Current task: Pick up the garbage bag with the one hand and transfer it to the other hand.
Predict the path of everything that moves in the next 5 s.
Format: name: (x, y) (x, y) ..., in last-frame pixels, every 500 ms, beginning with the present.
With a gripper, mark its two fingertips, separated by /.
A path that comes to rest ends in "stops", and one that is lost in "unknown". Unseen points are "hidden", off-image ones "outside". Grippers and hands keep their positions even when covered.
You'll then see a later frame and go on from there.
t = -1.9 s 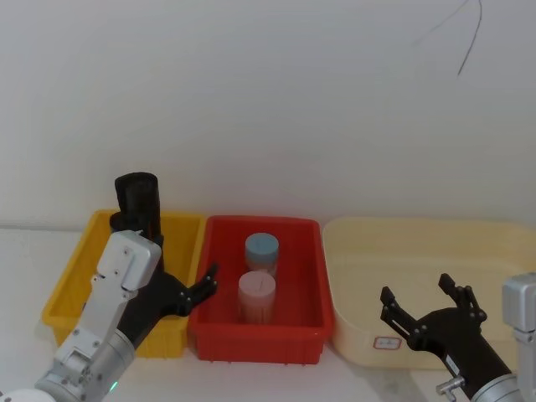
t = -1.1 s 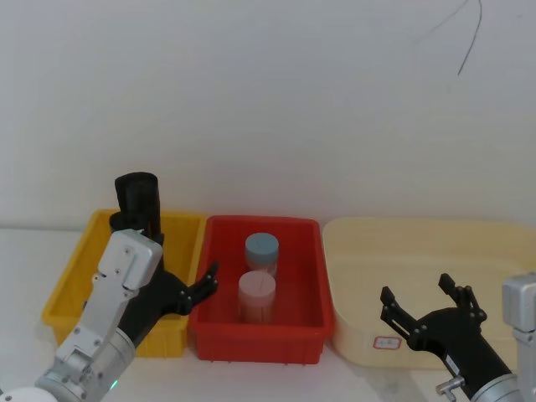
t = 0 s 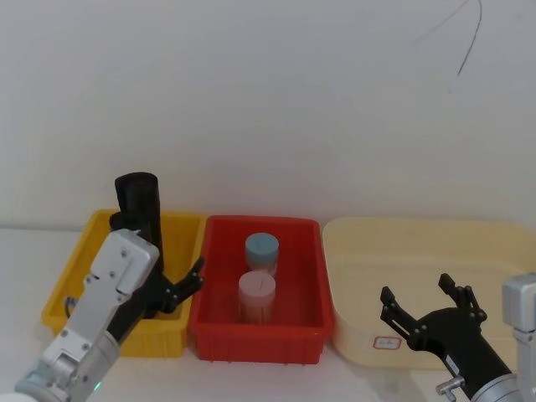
black garbage bag roll: (134, 265) (134, 265) (134, 265) (134, 265) (134, 265) (137, 265) (139, 255) (157, 216) (205, 183) (270, 177) (326, 188)
robot's left gripper: (152, 228)/(204, 262) (135, 241)/(190, 273) (112, 244)/(168, 272) (87, 241)/(145, 263) (101, 229)/(156, 248) (126, 218)/(172, 234) (133, 213)/(162, 221) (146, 173)/(175, 184) (198, 133)/(227, 148) (264, 123)/(292, 142) (333, 134)/(360, 155)

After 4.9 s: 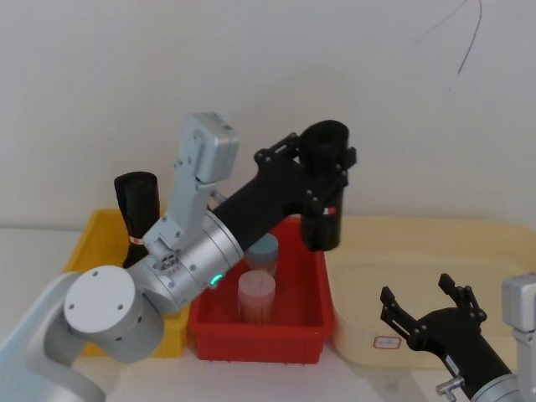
black garbage bag roll: (323, 185) (336, 198) (332, 201) (329, 203) (329, 203) (329, 203) (329, 203) (329, 203) (330, 202) (347, 197) (400, 204)
robot's left gripper: (324, 131)/(351, 152) (341, 143)/(368, 164) (336, 148)/(363, 168) (334, 150)/(361, 169) (333, 150)/(360, 170) (333, 150)/(360, 170) (333, 150)/(360, 170) (333, 150)/(360, 170) (333, 150)/(360, 170) (324, 144)/(370, 177) (321, 143)/(372, 180)
robot's right gripper: (384, 291)/(440, 277) (384, 291)/(440, 277) (379, 288)/(434, 273) (333, 290)/(387, 267) (314, 276)/(367, 251) (304, 259)/(358, 234) (298, 246)/(351, 222) (306, 237)/(340, 223) (309, 235)/(335, 225) (321, 228)/(347, 219) (372, 227)/(399, 221)

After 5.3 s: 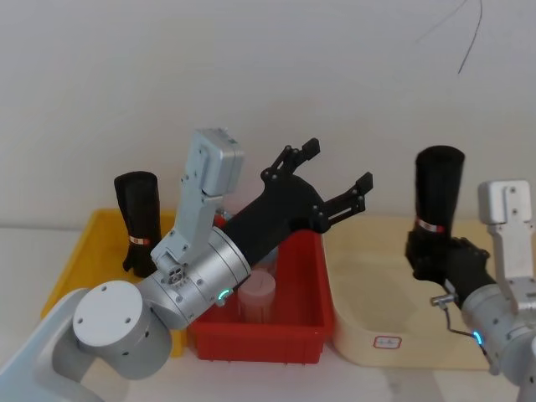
black garbage bag roll: (435, 210) (475, 272) stops
robot's left gripper: (321, 143)/(372, 180) (321, 143)/(372, 180) (321, 143)/(372, 180) (321, 143)/(372, 180) (321, 143)/(372, 180) (296, 136)/(349, 171) (227, 122)/(283, 154) (163, 119)/(222, 148) (142, 119)/(203, 147) (135, 118)/(197, 146) (134, 118)/(195, 146)
robot's right gripper: (410, 234)/(436, 231) (455, 251)/(492, 251) (459, 246)/(516, 246) (458, 205)/(518, 203) (439, 171)/(501, 166) (385, 200)/(442, 191) (345, 230)/(399, 217) (318, 238)/(371, 222) (285, 254)/(336, 233) (253, 282)/(302, 257) (240, 291)/(288, 264)

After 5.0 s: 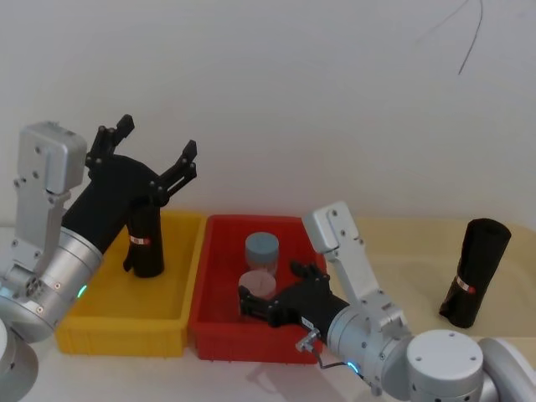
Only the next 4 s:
pink-lidded toothpick jar: (257, 297) (257, 297) (259, 296) (263, 289) (284, 258) (333, 226) (379, 227) (394, 255) (398, 262)
robot's right gripper: (240, 291)/(288, 264) (235, 296)/(282, 272) (235, 294)/(281, 273) (243, 287)/(273, 273) (255, 256)/(286, 241) (311, 201)/(345, 190) (362, 214)/(397, 205) (375, 245)/(408, 237) (370, 238)/(421, 228)

